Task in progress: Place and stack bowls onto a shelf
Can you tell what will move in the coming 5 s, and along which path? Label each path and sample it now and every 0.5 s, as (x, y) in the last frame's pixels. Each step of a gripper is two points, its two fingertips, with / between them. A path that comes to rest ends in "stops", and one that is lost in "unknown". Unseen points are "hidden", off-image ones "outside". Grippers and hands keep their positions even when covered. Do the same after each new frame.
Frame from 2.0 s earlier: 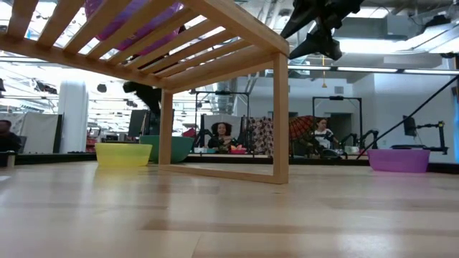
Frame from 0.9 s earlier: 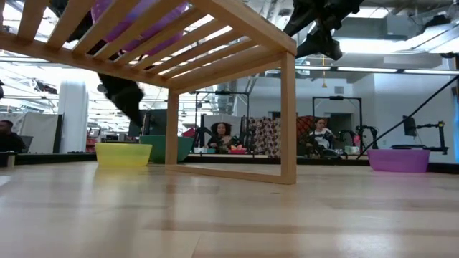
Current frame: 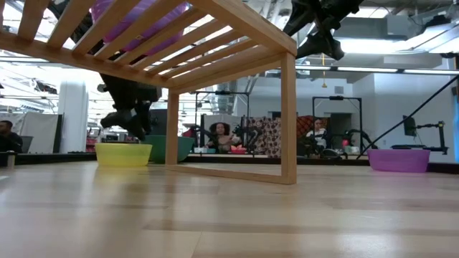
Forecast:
dark green bowl: (166, 148) (167, 148) (165, 122) (164, 96) (169, 61) hidden hidden hidden hidden hidden hidden
robot's left gripper: (153, 126)/(149, 133) (156, 130)/(151, 136) (154, 132)/(154, 132) (161, 92)/(161, 92) outside outside outside outside outside outside outside
robot's right gripper: (279, 43)/(289, 60) (279, 44)/(290, 60) (279, 44)/(290, 60) (279, 44)/(290, 61) (279, 45)/(290, 61) (279, 45)/(290, 61) (279, 45)/(290, 61) (267, 72)/(280, 85) (265, 54)/(277, 70) stops

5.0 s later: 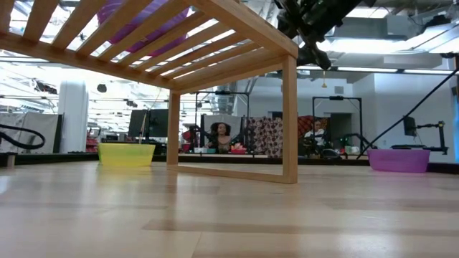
robot's right gripper: (266, 57)/(277, 71) (267, 60)/(278, 73) (267, 60)/(278, 73) (267, 60)/(278, 74) (263, 49)/(273, 64) (267, 44)/(276, 59) (266, 43)/(275, 58) (291, 68)/(304, 80) (373, 127)/(396, 124) (367, 139)/(389, 139) (370, 143)/(389, 141)

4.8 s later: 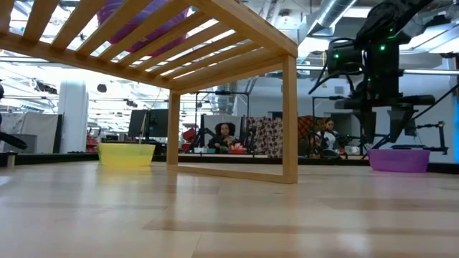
small purple bowl: (399, 161) (399, 161) (384, 145) (290, 86) (197, 27) (154, 8) (146, 16) (144, 19) stops
robot's left gripper: outside outside outside outside outside outside outside outside outside (180, 13)/(180, 13) (120, 106)/(125, 104)
robot's right gripper: (372, 141)/(393, 140) (372, 153)/(387, 151) (363, 138)/(364, 138) outside outside outside outside outside (266, 1)/(258, 18) (300, 38)/(299, 55) (286, 49)/(288, 64)

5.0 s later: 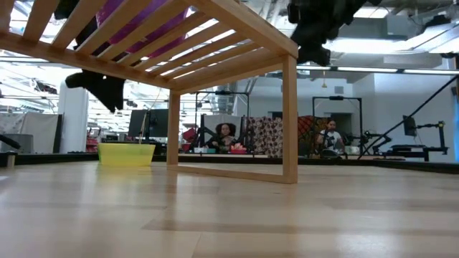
yellow bowl: (126, 155) (126, 155) (123, 149) (129, 79) (135, 18) (138, 10) (141, 15) (142, 16) (142, 16) hidden hidden
robot's left gripper: (120, 106)/(125, 104) (108, 133)/(120, 133) (97, 149)/(99, 149) (116, 79)/(116, 79) outside outside outside outside outside outside outside
robot's right gripper: (286, 49)/(288, 64) (282, 49)/(284, 65) (284, 44)/(285, 60) (280, 40)/(282, 57) (275, 37)/(277, 54) (276, 37)/(277, 54) (276, 37)/(278, 54) (276, 38)/(278, 54) (276, 38)/(278, 54) (272, 49)/(275, 64) (267, 51)/(270, 66)

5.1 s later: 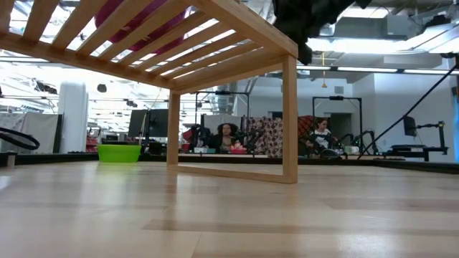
lime green bowl: (118, 153) (118, 153) (118, 153) (118, 153) (118, 153) (118, 148) (114, 123) (120, 85) (135, 32) hidden hidden
robot's left gripper: outside (137, 78)/(138, 77) (132, 116)/(139, 115) (119, 133)/(127, 135) (125, 139)/(131, 141) (125, 146)/(127, 147) (125, 123)/(125, 123) (133, 74)/(133, 74) outside outside outside
robot's right gripper: (263, 45)/(266, 60) (262, 45)/(266, 61) (261, 45)/(266, 61) (260, 46)/(266, 62) (259, 45)/(265, 61) (259, 45)/(265, 61) (259, 43)/(264, 60) (255, 37)/(260, 54) (255, 41)/(259, 56) stops

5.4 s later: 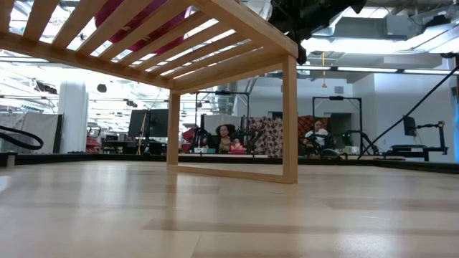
large purple bowl: (141, 21) (143, 21) (148, 21) stops
small purple bowl: (141, 19) (144, 19) (149, 19) stops
robot's right gripper: (255, 44)/(259, 58) (255, 44)/(259, 58) (255, 44)/(259, 58) (262, 29)/(265, 44) (392, 58)/(394, 79) outside outside (419, 20)/(419, 21) outside outside outside

